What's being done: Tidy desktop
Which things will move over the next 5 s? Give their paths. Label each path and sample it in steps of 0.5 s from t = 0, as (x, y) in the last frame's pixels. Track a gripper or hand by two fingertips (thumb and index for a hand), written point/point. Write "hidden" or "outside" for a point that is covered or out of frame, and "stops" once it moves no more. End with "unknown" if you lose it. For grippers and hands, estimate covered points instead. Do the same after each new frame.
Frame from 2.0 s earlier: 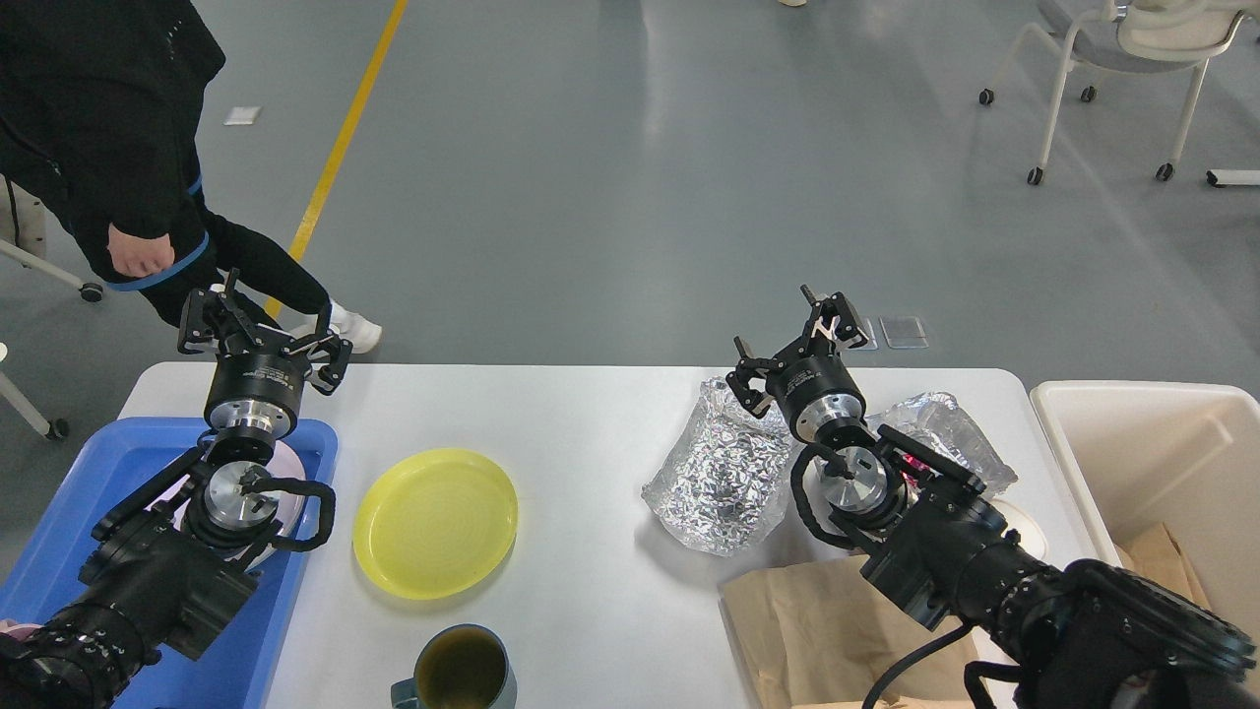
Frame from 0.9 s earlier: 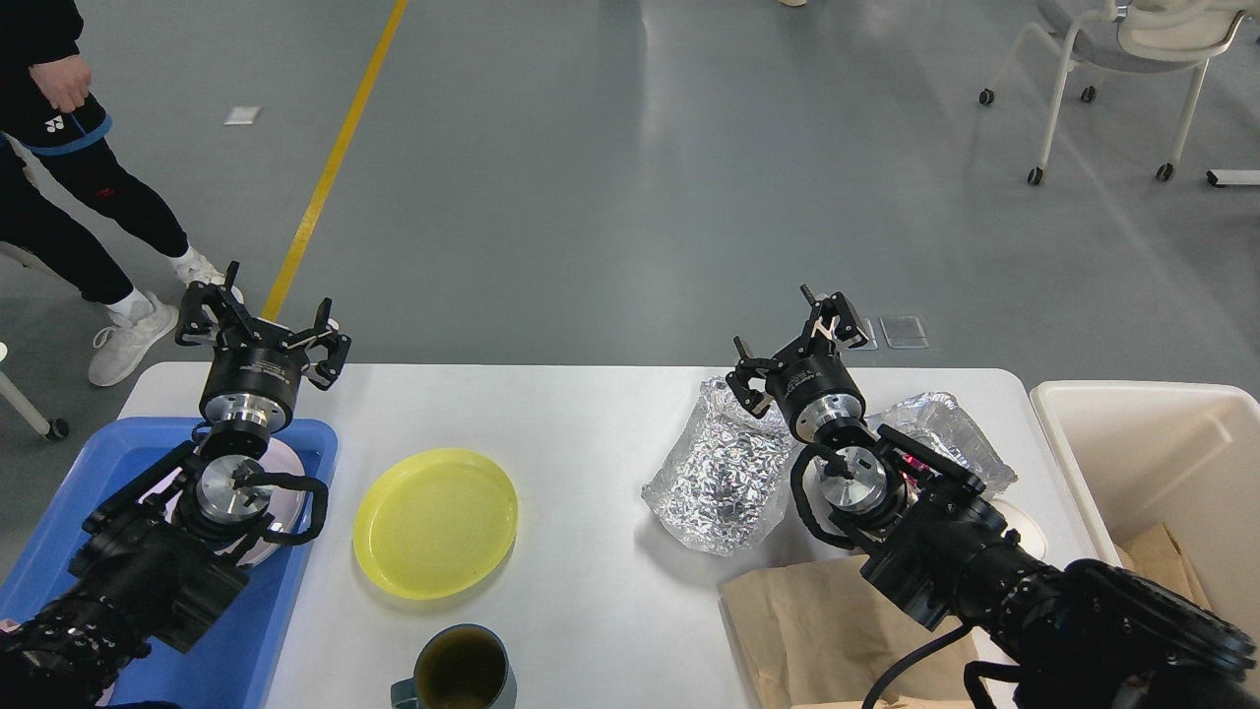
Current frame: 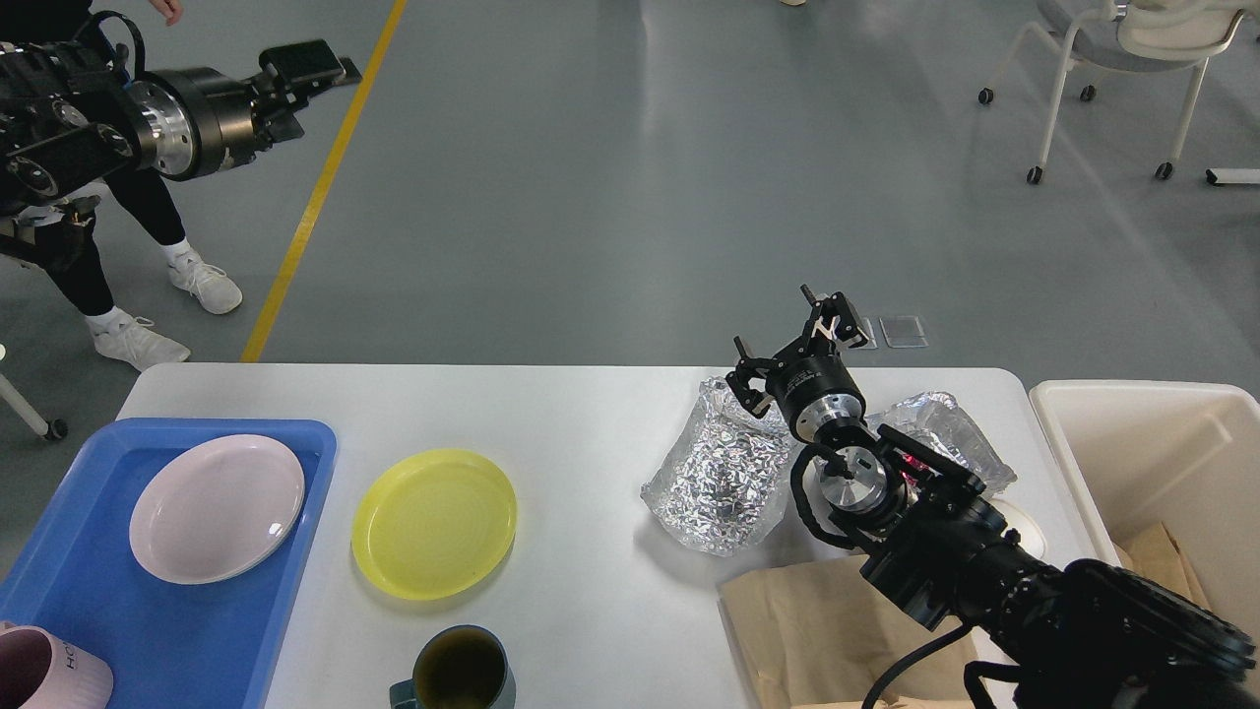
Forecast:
robot's left gripper: (324, 18)/(285, 82) (490, 206)/(421, 243) (513, 211)/(442, 244) (508, 210)/(436, 243) (533, 294)/(461, 332) (511, 519)/(429, 556) (526, 611)/(443, 630) (500, 643)/(417, 646) (497, 645)/(419, 636) (481, 683)/(428, 675) (447, 669)/(444, 669)

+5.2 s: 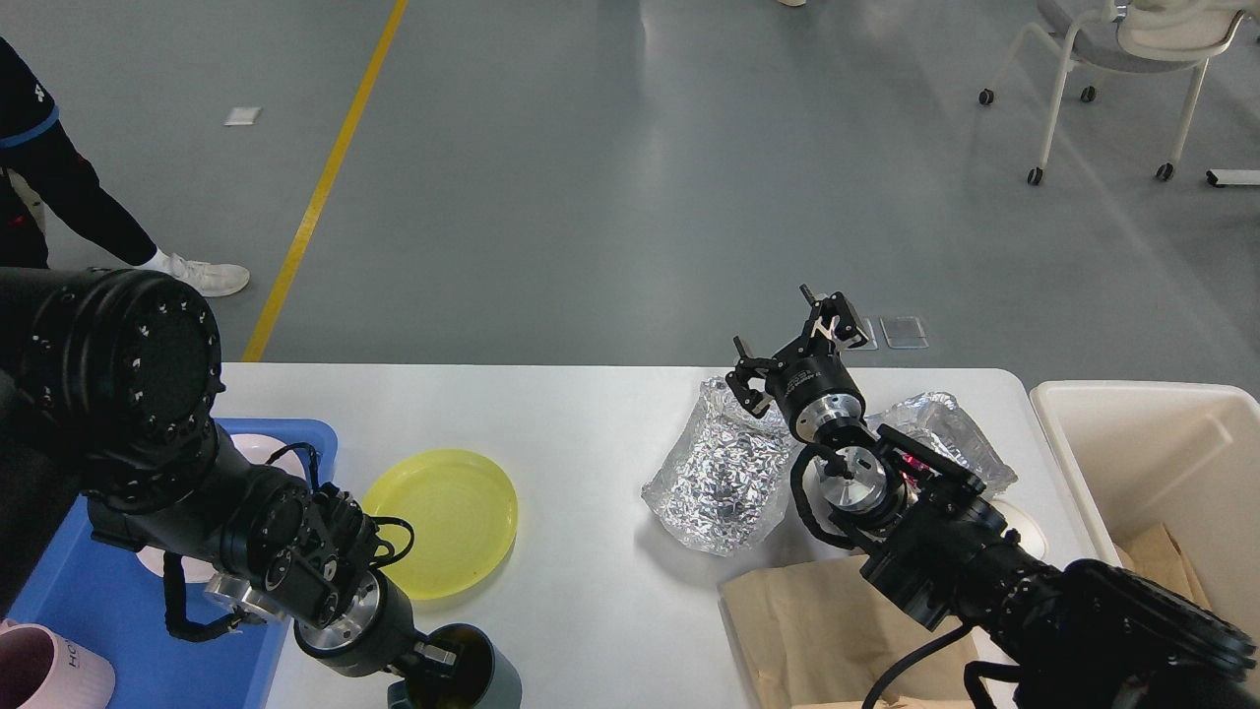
dark teal mug: (463, 674) (407, 586) (307, 465) (196, 584) (181, 664) (173, 676) stops
robot's left gripper: (442, 671)/(442, 671) (400, 604)/(400, 604) (307, 440)/(307, 440) (172, 572)/(172, 572) (155, 670)/(155, 670) (151, 677)/(114, 678) (162, 670)/(65, 673) (157, 462)/(49, 482) (358, 474)/(279, 490) (354, 576)/(277, 601) (385, 573)/(318, 605)

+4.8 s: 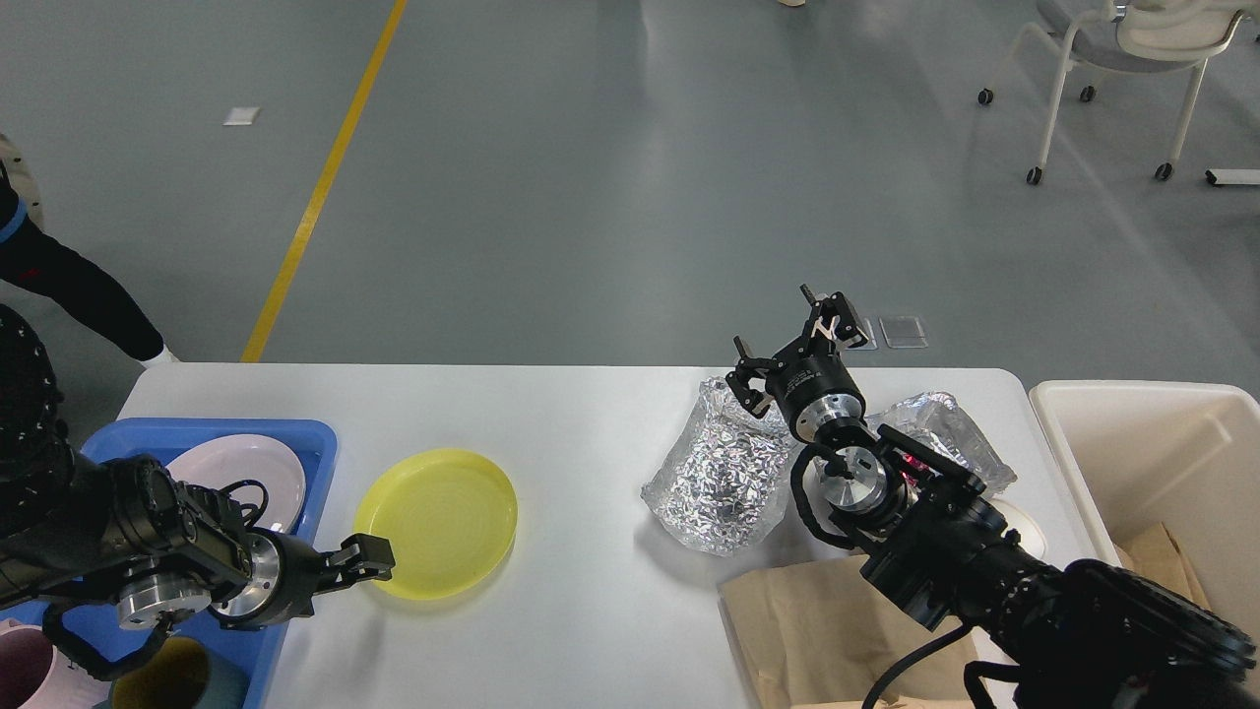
yellow plate: (435, 522) (435, 522) (435, 522) (441, 528) (441, 533) (403, 506) (306, 503) (209, 500) (201, 489) (212, 501) (218, 504)
robot's left gripper: (378, 556)/(307, 588) (385, 561)/(328, 591) (389, 556)/(352, 579) (381, 560)/(366, 569) (373, 569)/(373, 569) (336, 545)/(336, 545) (168, 400)/(168, 400) (102, 506)/(102, 506) (101, 507)/(101, 507) (123, 504)/(89, 523) (152, 494)/(74, 540)

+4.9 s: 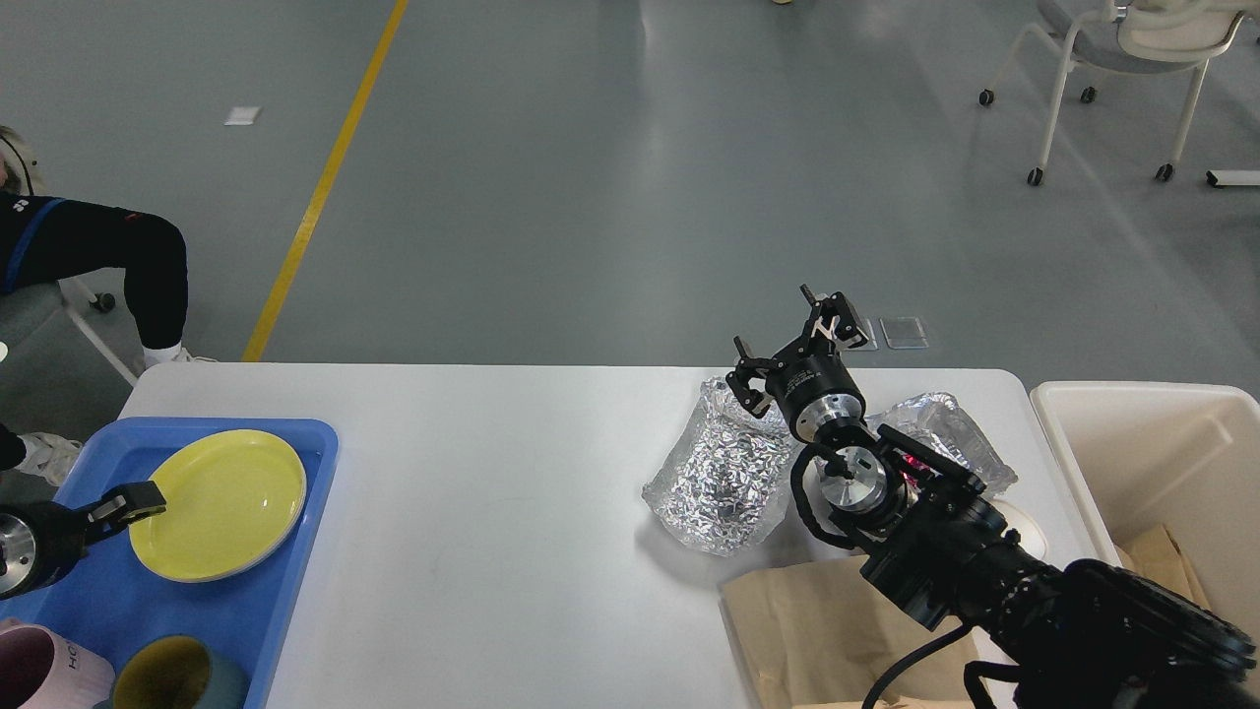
person's hand: outside (81, 242)/(69, 270) (59, 309)/(49, 333) (65, 331)/(54, 356) (71, 337)/(59, 362) outside outside outside outside (11, 293)/(3, 308) (68, 334)/(55, 353)
robot's left gripper: (148, 497)/(70, 542) (164, 345)/(131, 417) (267, 202)/(288, 284) (307, 198)/(346, 274) (207, 134)/(294, 191) (171, 186)/(265, 218) (174, 206)/(267, 235) (258, 279)/(344, 305) stops
robot's right gripper: (799, 287)/(739, 334) (799, 287)/(740, 335) (799, 287)/(740, 335) (799, 287)/(740, 335) (799, 287)/(740, 335) (799, 287)/(740, 335) (799, 287)/(739, 335) (800, 287)/(740, 335) (800, 287)/(741, 334) (846, 197)/(784, 250) (946, 2)/(924, 89)

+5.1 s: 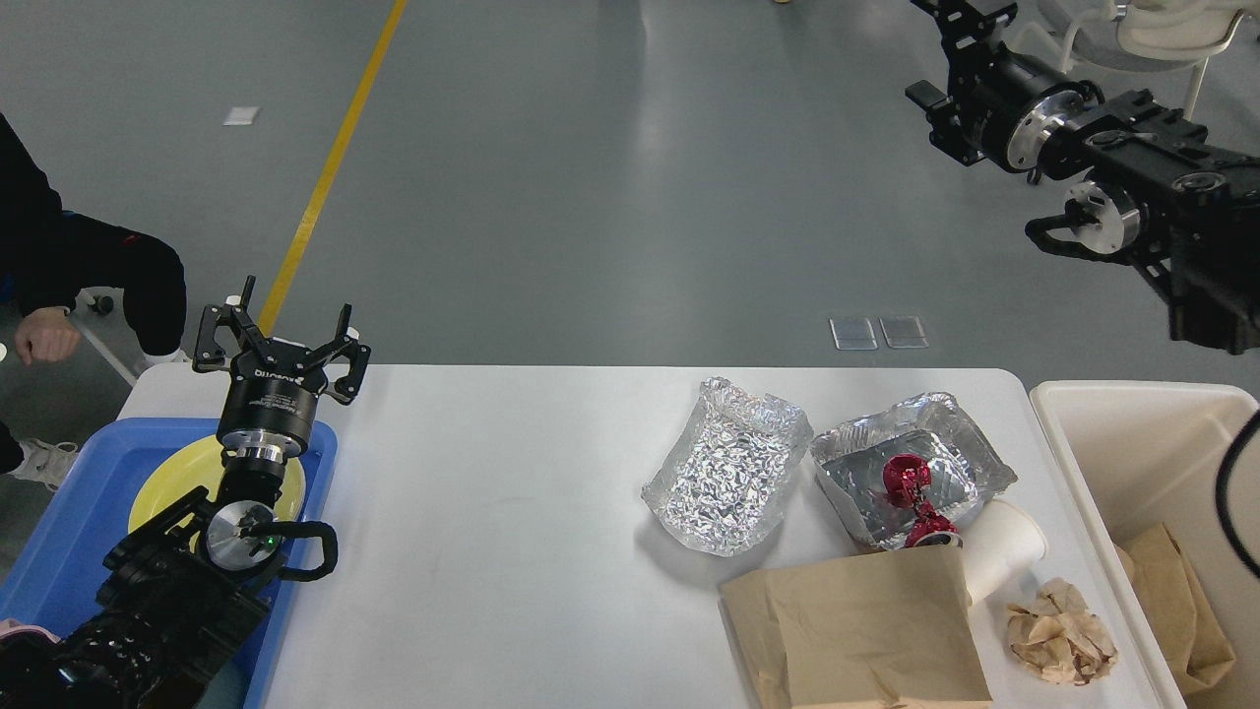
flat brown paper bag: (856, 634) (856, 634) (856, 634) (856, 634) (856, 634) (856, 634) (856, 634) (856, 635) (855, 641) (835, 635) (769, 551)
rectangular foil tray: (911, 469) (911, 469) (911, 469) (911, 469) (911, 469) (911, 469) (911, 469) (911, 469) (911, 469) (911, 464) (909, 440)
person's hand: (77, 341)/(63, 360) (77, 343)/(63, 362) (77, 345)/(63, 366) (77, 342)/(63, 364) (72, 334)/(59, 355) outside outside outside outside (108, 359)/(84, 390) (114, 361)/(93, 391)
robot's right gripper: outside/(916, 78) (788, 300)/(864, 331) (838, 383)/(932, 403) (797, 460)/(899, 480) (811, 494)/(905, 515) (826, 543)/(912, 600) (846, 589)/(913, 673) (858, 630)/outside (857, 688)/outside (836, 695)/(836, 695) (831, 656)/(831, 656)

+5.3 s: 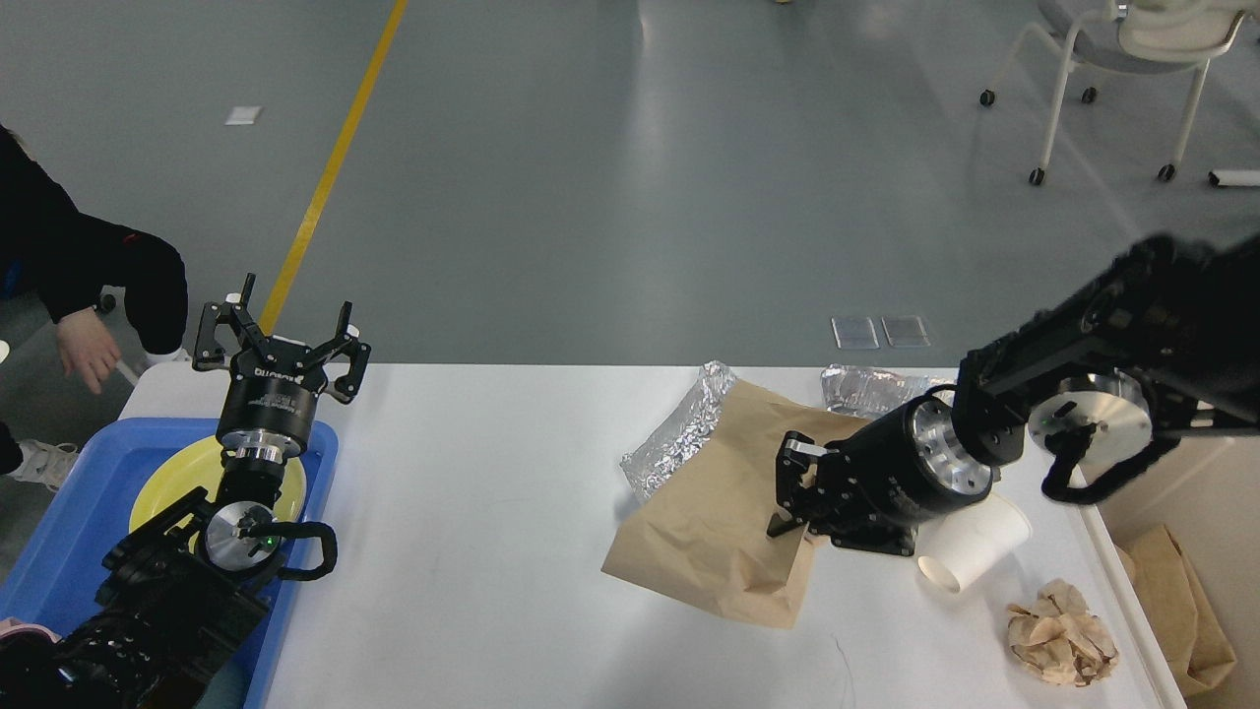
flat brown paper bag: (732, 504) (894, 467) (1129, 426) (1190, 493) (1152, 567) (1148, 555) stops
person's hand: (118, 362)/(98, 392) (81, 355)/(61, 382) (39, 345)/(22, 368) (52, 316)/(36, 333) (74, 290)/(60, 303) (83, 296)/(72, 308) (100, 325)/(86, 338) (62, 356)/(51, 375) (40, 367)/(31, 384) (61, 348)/(53, 364) (102, 331)/(91, 349)
robot's right gripper: (789, 554)/(789, 554) (796, 474)/(796, 474) (1151, 413)/(1151, 413) (1236, 487)/outside (1220, 485)/outside (1074, 292)/(1144, 340) (898, 515)/(994, 547) (887, 523)/(965, 576) (765, 468)/(814, 528) (748, 465)/(773, 501) (754, 497)/(754, 497)

